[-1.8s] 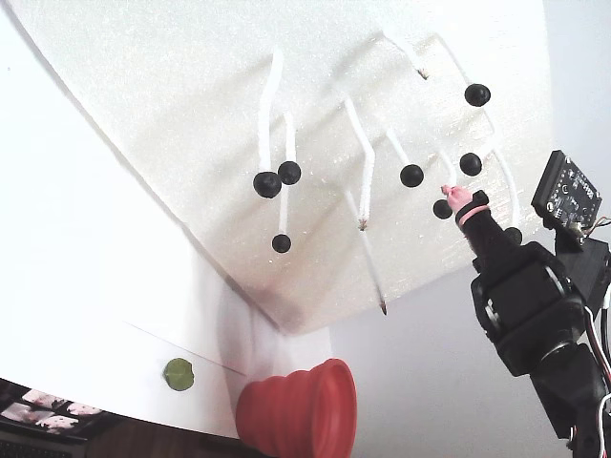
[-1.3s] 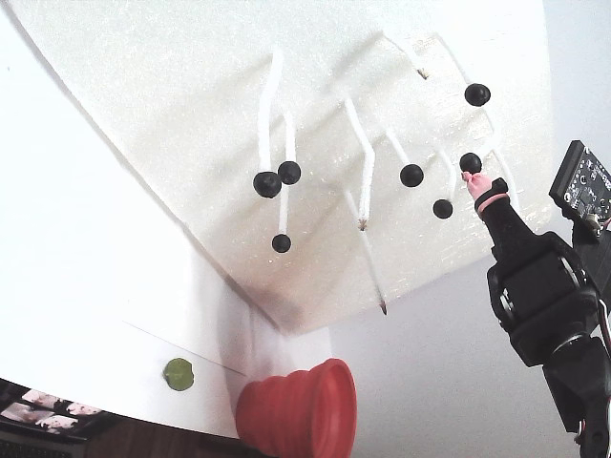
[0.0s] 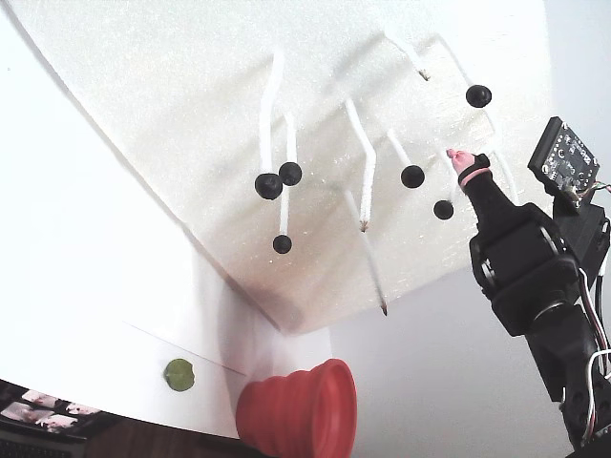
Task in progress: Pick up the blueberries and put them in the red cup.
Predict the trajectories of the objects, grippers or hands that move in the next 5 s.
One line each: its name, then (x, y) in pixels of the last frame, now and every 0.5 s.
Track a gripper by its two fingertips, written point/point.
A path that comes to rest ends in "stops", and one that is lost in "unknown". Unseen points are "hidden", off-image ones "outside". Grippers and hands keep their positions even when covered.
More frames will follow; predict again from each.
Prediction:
black gripper with pink fingertips: (449, 152)/(468, 187) (449, 145)/(469, 180) (453, 142)/(470, 174) (455, 145)/(470, 173) (454, 149)/(468, 173) (447, 158)/(460, 182) (448, 179)/(462, 203) (447, 216)/(460, 240) (439, 268)/(452, 291) (453, 307)/(465, 330) (444, 347)/(456, 369)

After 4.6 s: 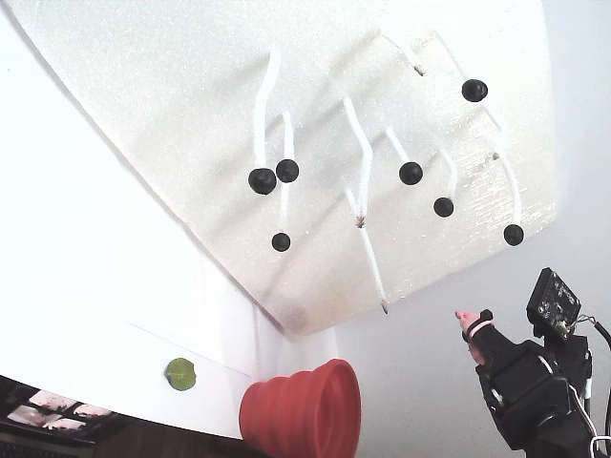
black gripper with pink fingertips: (457, 314)/(469, 337) (441, 355)/(453, 377) (443, 385)/(454, 408) (440, 400)/(452, 425) (435, 392)/(447, 419) (433, 369)/(447, 396) (431, 346)/(446, 374) (451, 320)/(465, 350) (485, 291)/(497, 324) (507, 267)/(517, 302) (511, 251)/(521, 287)

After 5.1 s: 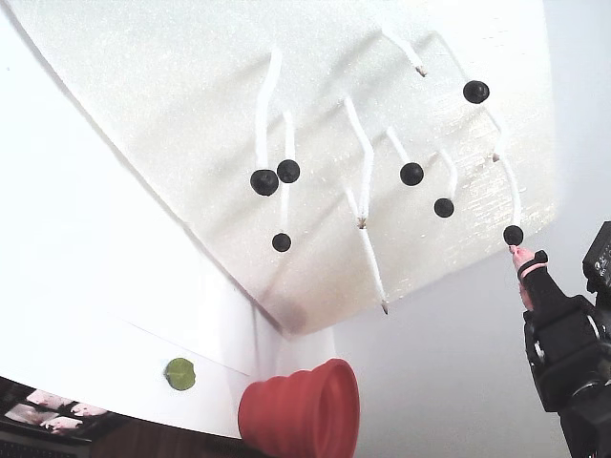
black gripper with pink fingertips: (512, 248)/(522, 283) (500, 234)/(512, 269) (506, 216)/(518, 252) (501, 212)/(514, 247) (497, 210)/(510, 245) (502, 209)/(513, 240) (498, 216)/(509, 243) (488, 225)/(499, 251) (491, 238)/(502, 264) (477, 271)/(489, 297) (467, 314)/(479, 339)

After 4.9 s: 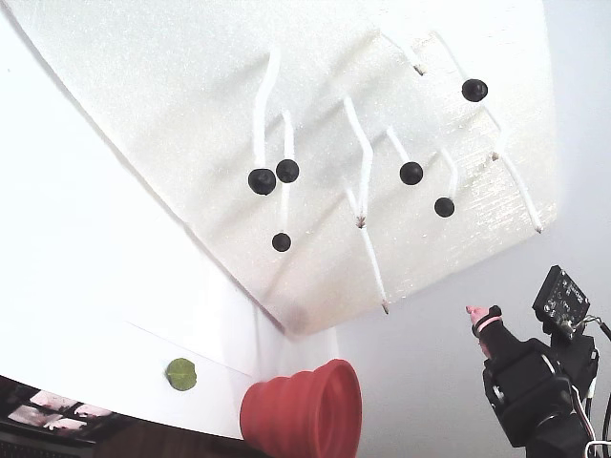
black gripper with pink fingertips: (468, 308)/(479, 333) (465, 339)/(476, 364) (463, 370)/(473, 395) (457, 388)/(468, 414) (445, 388)/(458, 416) (439, 382)/(453, 411) (449, 350)/(462, 381) (438, 322)/(454, 352) (433, 299)/(449, 331) (439, 278)/(455, 310) (444, 257)/(461, 289)

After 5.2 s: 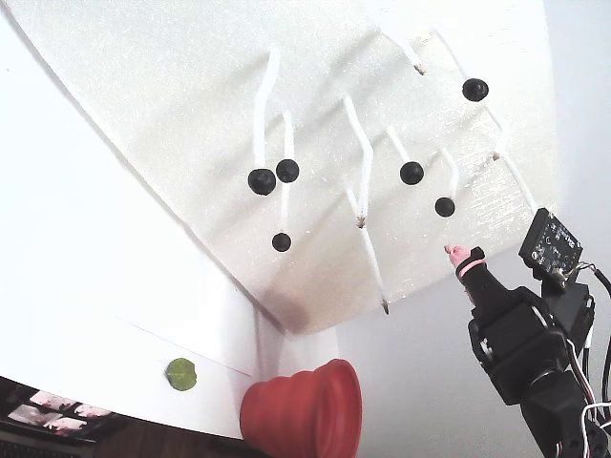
black gripper with pink fingertips: (447, 248)/(464, 281) (439, 234)/(457, 266) (437, 211)/(456, 244) (425, 203)/(446, 235) (422, 195)/(442, 227) (424, 188)/(443, 218) (424, 184)/(441, 210) (424, 184)/(441, 208) (425, 184)/(440, 207) (409, 202)/(424, 225) (407, 216)/(422, 239)

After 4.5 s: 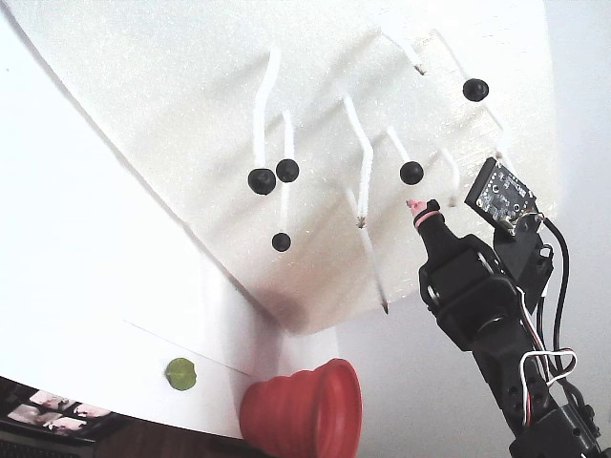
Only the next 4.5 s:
black gripper with pink fingertips: (409, 202)/(424, 225) (407, 216)/(422, 239) (418, 236)/(433, 259) (425, 264)/(439, 286) (427, 302)/(440, 324) (428, 341)/(441, 363) (423, 370)/(436, 393) (413, 393)/(427, 418) (423, 387)/(437, 414) (428, 364)/(443, 392)

